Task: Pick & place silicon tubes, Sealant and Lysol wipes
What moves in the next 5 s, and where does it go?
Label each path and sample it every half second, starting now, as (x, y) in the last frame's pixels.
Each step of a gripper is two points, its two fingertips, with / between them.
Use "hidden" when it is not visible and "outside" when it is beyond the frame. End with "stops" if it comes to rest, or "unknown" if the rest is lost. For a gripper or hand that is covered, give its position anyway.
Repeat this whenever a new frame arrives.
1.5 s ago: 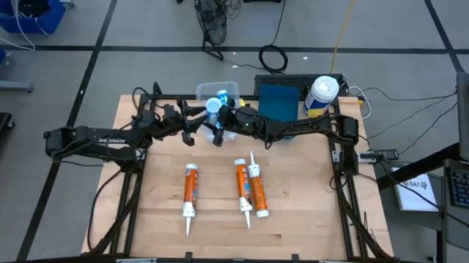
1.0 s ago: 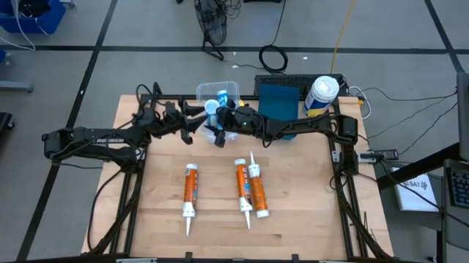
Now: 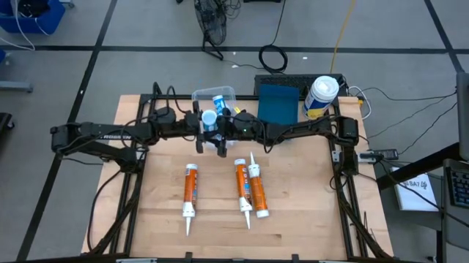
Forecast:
blue and white silicone tube: (210, 126) (210, 121) (210, 117) (210, 113) (211, 116) stops
orange sealant cartridge: (244, 191) (244, 191) (244, 191) (244, 191) (244, 191) (244, 191) (244, 191) (244, 191) (244, 191) (244, 191) (230, 196)
robot's left gripper: (222, 119)/(223, 129) (210, 108)/(213, 118) (209, 95)/(215, 102) (215, 101)/(221, 105) (214, 104)/(221, 108) (211, 99)/(219, 105) (206, 94)/(213, 100) (218, 122)/(221, 132) stops
robot's right gripper: (202, 141)/(204, 128) (223, 130)/(226, 118) (255, 127)/(261, 116) (261, 129)/(266, 119) (260, 130)/(265, 120) (260, 130)/(265, 120) (260, 131)/(265, 121) (259, 137)/(262, 127) (259, 169)/(259, 158) (254, 196)/(257, 184) (251, 195)/(259, 188)

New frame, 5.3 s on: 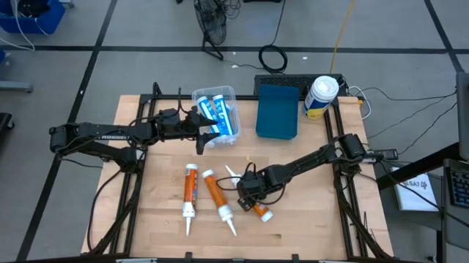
teal plastic bin: (278, 112) (278, 112) (278, 112) (278, 112) (278, 112) (278, 112) (278, 112) (277, 114) (277, 118) (279, 122) (280, 124)
orange sealant cartridge: (250, 195) (254, 199) (254, 199) (255, 186) (264, 159) (278, 126) (281, 112) (281, 112) (282, 117) (288, 122) (289, 123)
orange sealant cartridge: (220, 200) (204, 207) (198, 208) (196, 208) (200, 208) (205, 206) (212, 205) (219, 203) (227, 201) (236, 199) (245, 196)
orange sealant cartridge: (190, 197) (186, 197) (180, 197) (178, 197) (181, 197) (187, 197) (188, 197) (185, 197) stops
robot's right gripper: (260, 200)/(267, 193) (263, 202)/(272, 196) (265, 202)/(271, 197) (256, 191)/(262, 184) (258, 163)/(264, 155) (276, 124)/(284, 120) (276, 111)/(284, 106) (274, 115)/(281, 112) (271, 125)/(278, 120) (281, 127)/(289, 124) (284, 127)/(293, 124)

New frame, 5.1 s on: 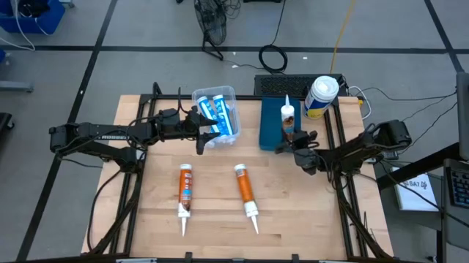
orange sealant cartridge: (288, 123) (281, 120) (277, 119) (277, 122) (275, 126) stops
orange sealant cartridge: (248, 196) (259, 193) (271, 190) (282, 187) (290, 186) (292, 185) (294, 185) (294, 185) (294, 187) stops
robot's right gripper: (281, 127)/(290, 124) (271, 125)/(278, 123) (270, 123)/(276, 121) (270, 129)/(277, 126) (270, 129)/(278, 125) (263, 129)/(270, 122) (259, 155)/(264, 144) (290, 177)/(300, 170) (288, 189)/(298, 183) (292, 196)/(301, 189) (284, 191)/(293, 183)

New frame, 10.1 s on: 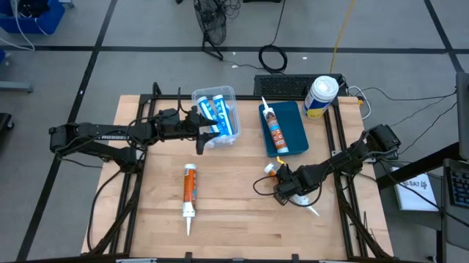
orange sealant cartridge: (290, 188) (290, 188) (286, 188) (282, 188) (275, 189) (263, 191) (267, 162) (276, 121) (285, 114) (284, 118) (281, 122)
robot's right gripper: (284, 190)/(290, 184) (284, 190)/(290, 184) (284, 190)/(290, 184) (283, 191)/(288, 184) (266, 193)/(269, 185) (254, 197)/(254, 187) (258, 172)/(258, 162) (266, 122)/(270, 116) (278, 110)/(284, 107) (275, 117)/(282, 115) (273, 120)/(282, 116)

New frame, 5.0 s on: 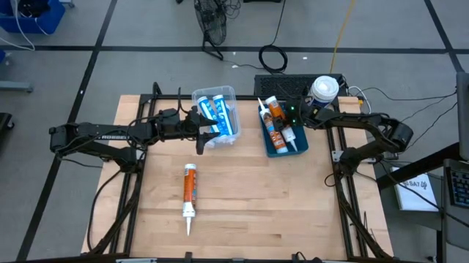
orange sealant cartridge: (189, 197) (189, 197) (189, 197) (189, 197) (189, 197) (189, 197) (194, 191) (199, 186) (204, 180) (203, 160) (203, 148)
robot's left gripper: (219, 123)/(221, 133) (219, 123)/(221, 133) (219, 123)/(221, 133) (220, 125)/(222, 134) (204, 164)/(205, 173) (184, 189)/(193, 192) (184, 196)/(193, 200) (191, 184)/(200, 190) (204, 181)/(208, 190) (206, 165)/(208, 176) (212, 148)/(213, 158)
robot's right gripper: (273, 120)/(282, 116) (274, 112)/(282, 108) (283, 148)/(280, 137) (288, 160)/(287, 147) (287, 155)/(287, 143) (287, 151)/(289, 139) stops

